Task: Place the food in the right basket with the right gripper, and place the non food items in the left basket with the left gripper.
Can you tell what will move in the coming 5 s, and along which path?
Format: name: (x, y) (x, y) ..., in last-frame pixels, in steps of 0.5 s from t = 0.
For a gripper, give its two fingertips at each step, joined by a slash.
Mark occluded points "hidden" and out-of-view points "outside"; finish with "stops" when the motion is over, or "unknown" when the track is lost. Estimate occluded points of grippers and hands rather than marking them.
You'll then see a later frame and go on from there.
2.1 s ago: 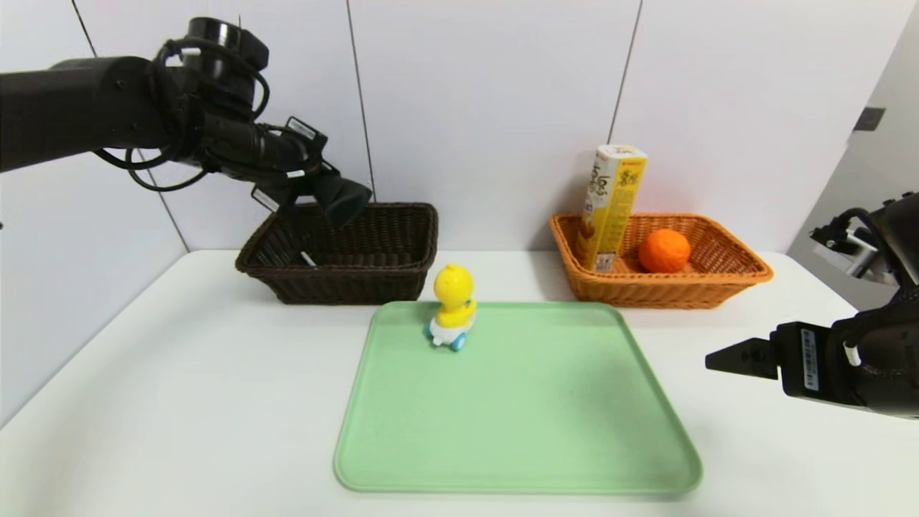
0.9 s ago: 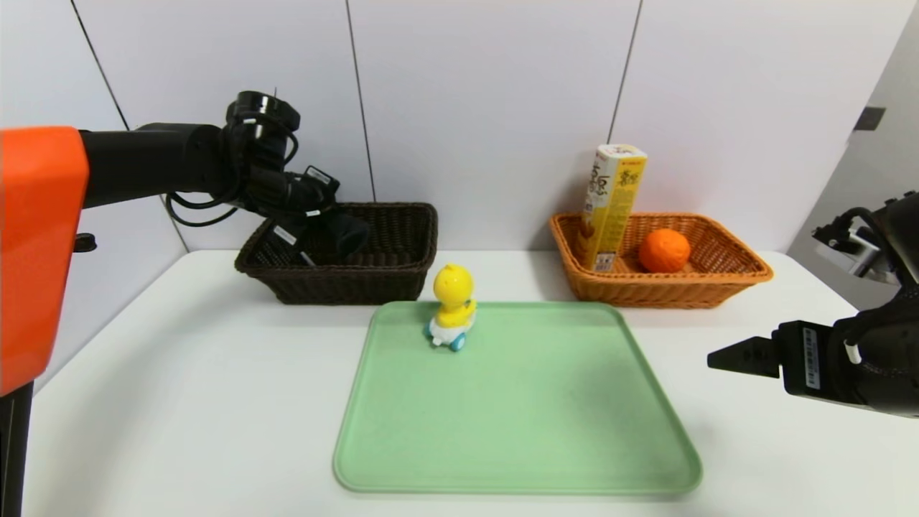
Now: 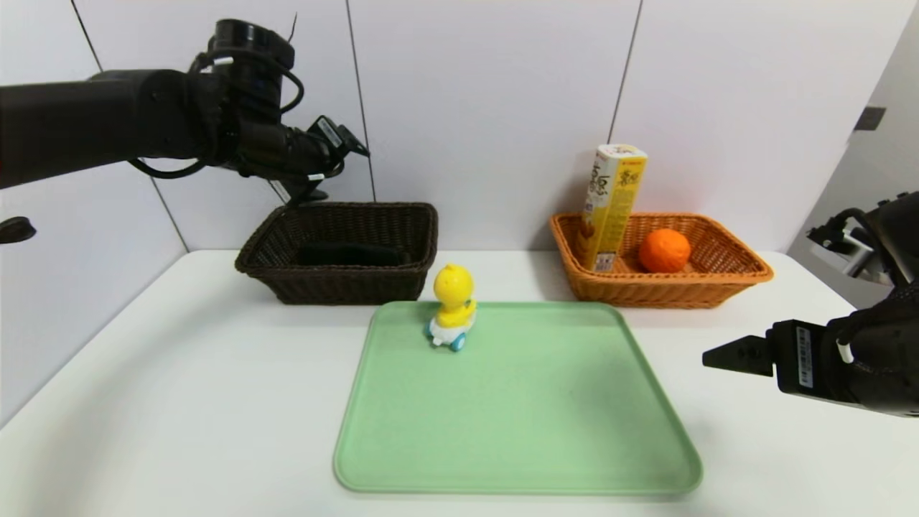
robot's left gripper: (327, 195)/(364, 155) (330, 192)/(387, 167) (336, 257)/(393, 265) (380, 305)/(443, 335) (394, 306)/(459, 334) (397, 321)/(459, 352) (405, 323)/(467, 355) (409, 316)/(471, 342) (417, 321)/(477, 347) (430, 313)/(489, 339) (431, 308)/(489, 331)
robot's right gripper: (716, 367)/(815, 386) (708, 362)/(805, 381) (708, 363)/(804, 381) (708, 364)/(805, 381) (695, 333)/(788, 346) (677, 320)/(763, 323) (695, 315)/(786, 321) (676, 309)/(759, 317) (660, 321)/(738, 326) (656, 325)/(734, 330) (655, 327)/(732, 332)

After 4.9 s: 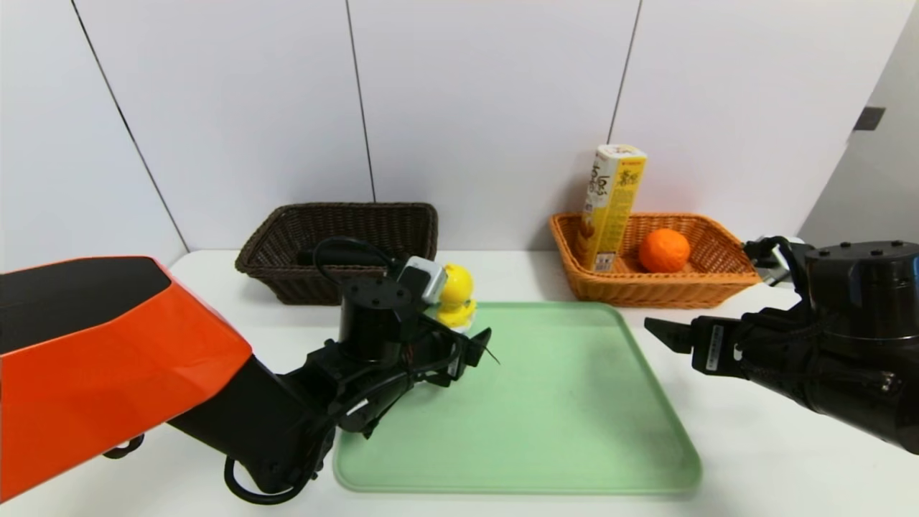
yellow duck toy on wheels: (452, 307) (452, 307) (452, 307) (452, 307) (453, 307) (453, 307) (453, 307) (474, 301) (429, 232) (383, 168) (338, 184)
robot's left gripper: (430, 307)/(488, 330) (438, 306)/(495, 329) (434, 302)/(488, 323) (438, 297)/(491, 317) (439, 297)/(492, 317) (452, 302)/(480, 313) (453, 302)/(478, 312) (479, 300)/(504, 310) (488, 257)/(517, 266) (382, 181)/(412, 181) (320, 191)/(345, 187)
robot's right gripper: (655, 327)/(733, 332) (654, 330)/(731, 335) (649, 333)/(726, 336) (644, 348)/(720, 348) (645, 348)/(721, 348) (646, 349)/(722, 349) (649, 349)/(726, 350) (654, 353)/(731, 354) (661, 353)/(740, 353) (667, 360)/(747, 360) (670, 341)/(751, 341)

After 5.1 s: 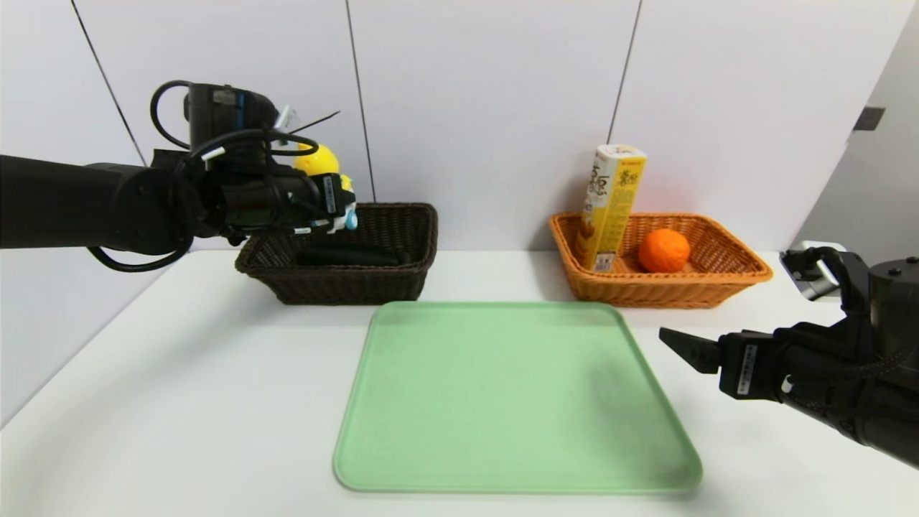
yellow duck toy on wheels: (326, 188) (341, 199) (355, 210) (364, 217) stops
robot's left gripper: (324, 199)/(348, 196) (337, 218)/(359, 214) (340, 231)/(362, 228) (328, 225)/(368, 220) (279, 184)/(336, 176) (94, 169)/(183, 172) outside outside outside outside outside
robot's right gripper: (670, 338)/(751, 339) (670, 339)/(750, 341) (668, 341)/(748, 343) (665, 339)/(744, 340) (654, 308)/(729, 294) (662, 321)/(732, 296) (791, 294)/(889, 280) outside outside outside outside

